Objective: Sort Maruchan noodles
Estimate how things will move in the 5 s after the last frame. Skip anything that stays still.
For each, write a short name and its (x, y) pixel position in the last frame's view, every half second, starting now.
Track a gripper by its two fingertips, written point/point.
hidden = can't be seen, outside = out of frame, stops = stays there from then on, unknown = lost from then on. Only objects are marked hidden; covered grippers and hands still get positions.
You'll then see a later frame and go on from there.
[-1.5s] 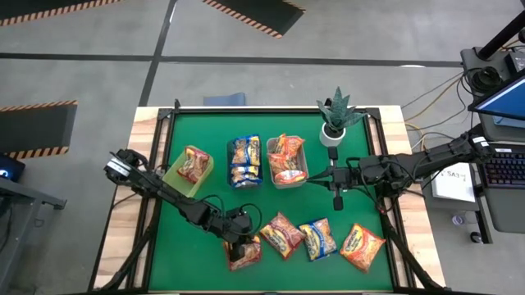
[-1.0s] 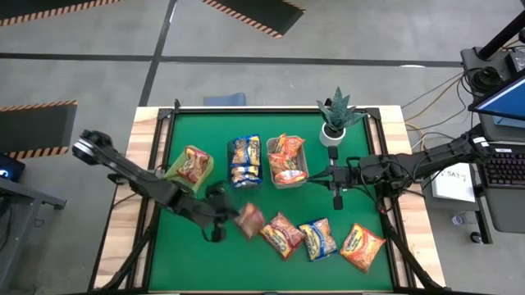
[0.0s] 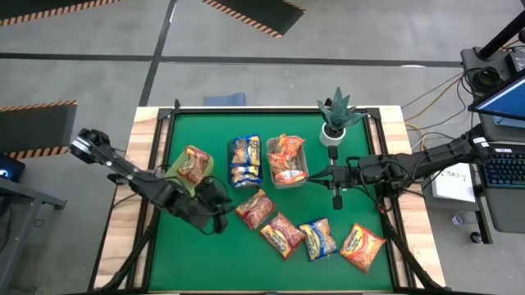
dark red noodle packet: (255, 210) (256, 210) (256, 209) (257, 209) (231, 198) (205, 186) (184, 179) stops
robot's left gripper: (232, 201)/(235, 207) (238, 206)/(246, 220) (248, 200)/(256, 211) (253, 202)/(259, 211) (254, 207)/(254, 207) (218, 189)/(219, 190) (183, 176)/(183, 176) (179, 175)/(180, 176) (179, 174)/(182, 177) (182, 167)/(186, 170) (181, 175)/(184, 177)

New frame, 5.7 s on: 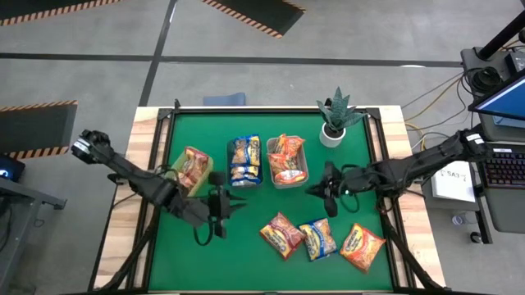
blue noodle packet: (318, 239) (318, 239) (318, 239) (318, 239) (313, 237) (306, 223) (290, 210) (268, 188) (252, 154) (244, 159) (245, 163)
robot's left gripper: (246, 198)/(246, 201) (250, 203)/(250, 206) (251, 203)/(251, 206) (252, 203)/(252, 206) (253, 201)/(253, 204) (256, 198)/(256, 200) (254, 186)/(255, 188) (247, 161)/(248, 163) (224, 129)/(226, 131) (213, 125)/(216, 127) (214, 126)/(216, 128)
robot's right gripper: (305, 191)/(305, 191) (315, 232)/(315, 232) (334, 232)/(335, 232) (325, 240)/(331, 231) (316, 238)/(321, 231) (311, 221)/(311, 221) (297, 210)/(297, 210) (275, 183)/(275, 183) (258, 150)/(258, 150) (247, 158)/(247, 158) (244, 168)/(248, 162)

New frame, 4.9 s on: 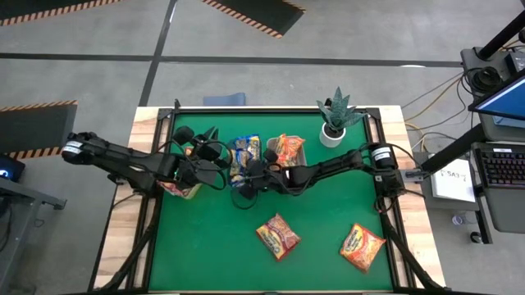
robot's left gripper: (214, 126)/(216, 128) (214, 126)/(216, 128) (214, 126)/(216, 128) (213, 126)/(215, 128) (213, 134)/(215, 136) (215, 140)/(217, 142) stops
robot's right gripper: (242, 168)/(246, 163) (244, 156)/(246, 153) (238, 166)/(238, 166) (242, 165)/(242, 165) (250, 161)/(251, 156) (244, 163)/(245, 153) (244, 158)/(244, 157) (246, 164)/(246, 164) (250, 178)/(250, 178) (250, 179)/(250, 179) (247, 170)/(247, 165)

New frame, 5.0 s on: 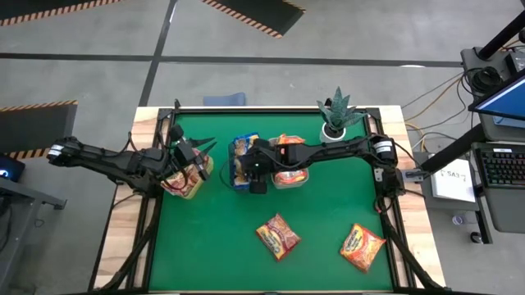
orange noodle packet: (362, 247) (362, 247) (362, 247) (362, 247) (362, 247) (362, 247) (362, 247) (362, 247) (362, 247) (349, 240) (336, 228)
robot's left gripper: (215, 138)/(216, 141) (215, 138)/(216, 141) (215, 138)/(216, 141) (215, 138)/(216, 141) (215, 139)/(217, 141) (215, 138)/(217, 141) (225, 147)/(226, 150) (242, 182)/(243, 185) (256, 190)/(256, 193) stops
robot's right gripper: (247, 170)/(247, 165) (251, 179)/(252, 173) (254, 179)/(255, 167) (236, 155)/(238, 149) (236, 166)/(236, 166) (249, 163)/(249, 163) (279, 198)/(279, 198) (309, 218)/(309, 218) (352, 237)/(352, 237) (367, 252)/(367, 252) (317, 213)/(317, 213)

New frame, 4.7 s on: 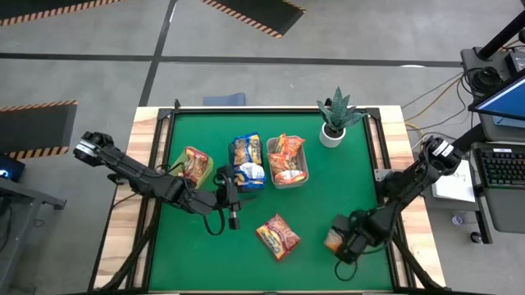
orange noodle packet: (345, 237) (330, 222) (315, 206) (312, 203) stops
robot's left gripper: (257, 192)/(257, 194) (258, 191)/(258, 194) (268, 199)/(269, 201) (279, 195)/(280, 198) (283, 197)/(284, 200) (286, 196)/(286, 199) (297, 203)/(297, 206) (303, 207)/(303, 210) (302, 207)/(302, 209) (299, 207)/(300, 209) (296, 207)/(296, 210)
robot's right gripper: (347, 242)/(347, 242) (316, 208)/(316, 208) (326, 193)/(326, 193) (325, 191)/(325, 191) (324, 187)/(324, 187) (323, 186)/(323, 186) (323, 187)/(323, 187) (321, 198)/(322, 195) (328, 196)/(338, 190) (324, 199)/(334, 193) (322, 201)/(329, 197)

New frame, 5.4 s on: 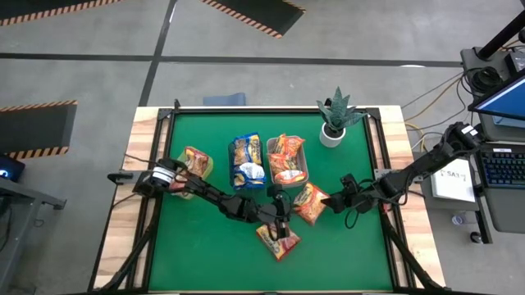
orange noodle packet: (311, 203) (310, 203) (309, 204) (308, 204) (308, 206) (308, 207) (308, 207) (306, 208) (299, 197) (290, 178) (288, 153)
robot's left gripper: (299, 207)/(300, 209) (298, 208)/(298, 210) (297, 208)/(298, 210) (294, 208)/(295, 210) (296, 211)/(296, 213) (297, 211)/(297, 213) (299, 210)/(299, 212) (294, 204)/(294, 206) (276, 188)/(276, 190) (259, 173)/(260, 176) (258, 175)/(258, 177)
robot's right gripper: (321, 202)/(328, 197) (319, 202)/(326, 197) (319, 202)/(326, 197) (316, 204)/(323, 199) (311, 207)/(316, 203) (311, 206)/(314, 203) (313, 206)/(314, 205) (314, 207)/(314, 206) (311, 204)/(311, 203) (299, 178)/(299, 177) (297, 154)/(298, 153)

